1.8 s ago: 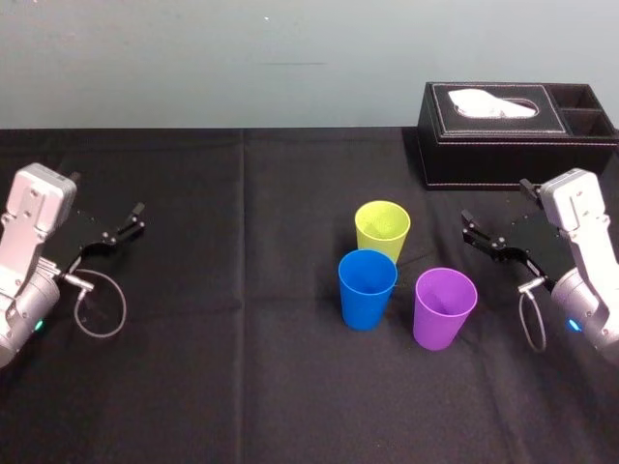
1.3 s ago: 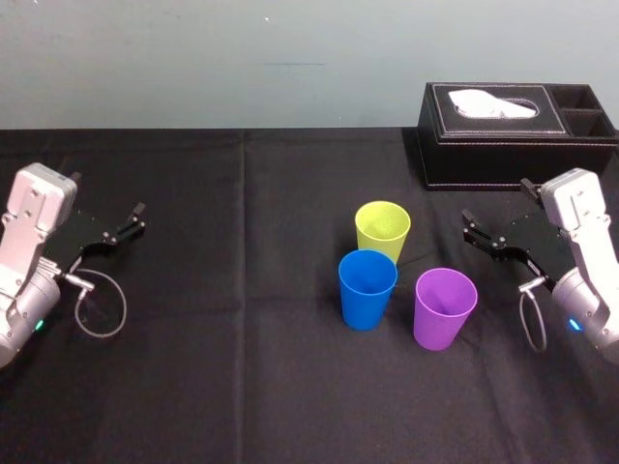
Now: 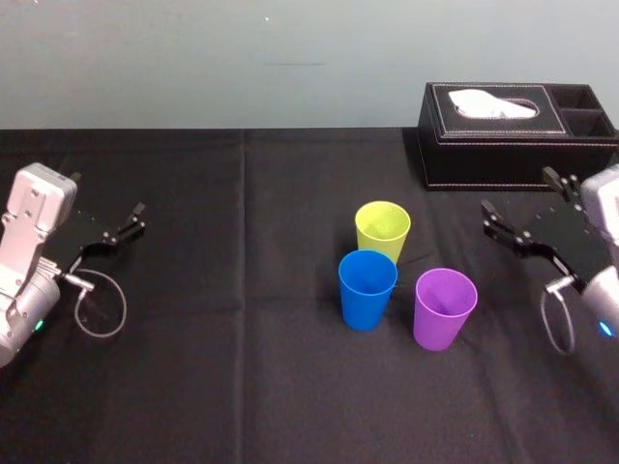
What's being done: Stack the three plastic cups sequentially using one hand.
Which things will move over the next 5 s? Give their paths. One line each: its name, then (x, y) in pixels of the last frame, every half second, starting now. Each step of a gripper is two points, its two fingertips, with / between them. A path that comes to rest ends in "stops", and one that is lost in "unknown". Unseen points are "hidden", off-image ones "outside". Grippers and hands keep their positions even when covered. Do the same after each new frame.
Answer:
purple plastic cup: (444, 307) (444, 307) (444, 307) (444, 307) (444, 307) (444, 307) (444, 307) (445, 304) (449, 281) (443, 242) (418, 214)
robot's right gripper: (485, 202)/(542, 174) (494, 287)/(548, 252) (447, 336)/(495, 297) (430, 325)/(478, 295) (417, 317)/(466, 290) (410, 311)/(458, 285) (409, 310)/(457, 283) (414, 306)/(450, 286) (420, 282)/(456, 262) (416, 221)/(453, 203) (384, 190)/(419, 171)

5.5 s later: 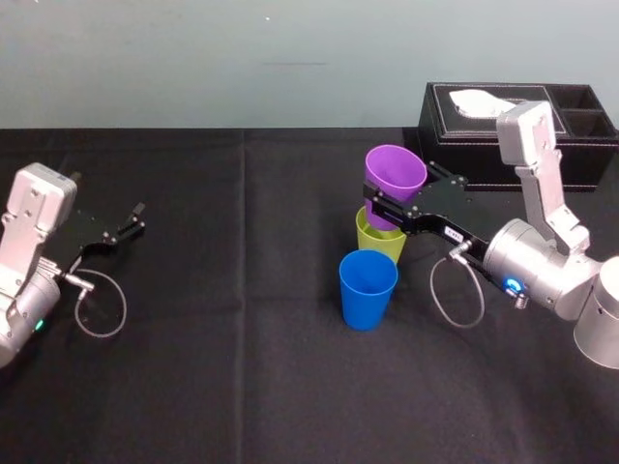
purple plastic cup: (393, 187) (389, 201) (386, 214) (382, 219) (382, 225) (382, 230) stops
robot's right gripper: (365, 185)/(399, 165) (361, 200)/(394, 180) (360, 215)/(392, 196) (359, 218)/(394, 197) (355, 221)/(399, 194) (372, 214)/(418, 185) (410, 267)/(457, 235) (409, 331)/(453, 291) (380, 335)/(422, 295) (360, 321)/(403, 283) (354, 314)/(397, 278)

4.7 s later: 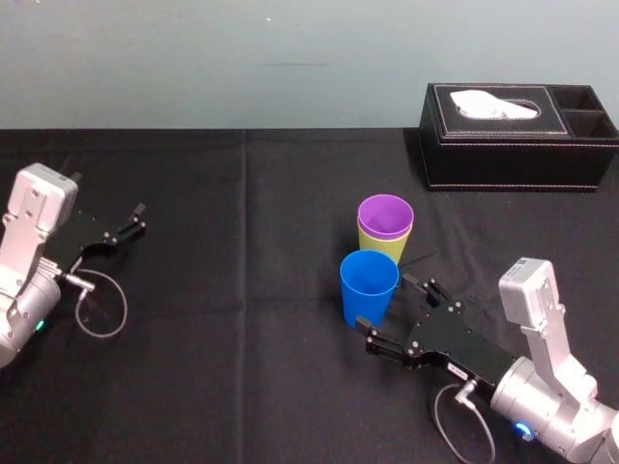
blue plastic cup: (367, 288) (367, 288) (367, 288) (367, 288) (367, 288) (372, 277) (380, 240) (381, 203) (381, 183) (380, 180) (379, 194)
robot's right gripper: (355, 318)/(398, 281) (350, 312)/(394, 275) (340, 298)/(384, 264) (334, 295)/(378, 261) (339, 290)/(373, 264) (347, 280)/(379, 256) (354, 241)/(387, 217) (357, 190)/(392, 166) (362, 171)/(396, 150) (356, 177)/(390, 156) (358, 194)/(391, 173)

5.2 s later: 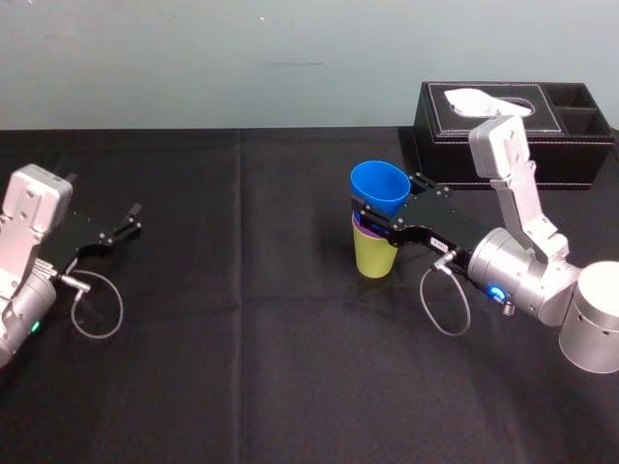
blue plastic cup: (378, 201) (382, 205) (384, 217) (384, 225) stops
robot's right gripper: (357, 199)/(390, 178) (361, 202)/(394, 181) (359, 203)/(396, 180) (355, 207)/(401, 178) (377, 185)/(427, 159) (443, 173)/(501, 160) (440, 212)/(497, 200) stops

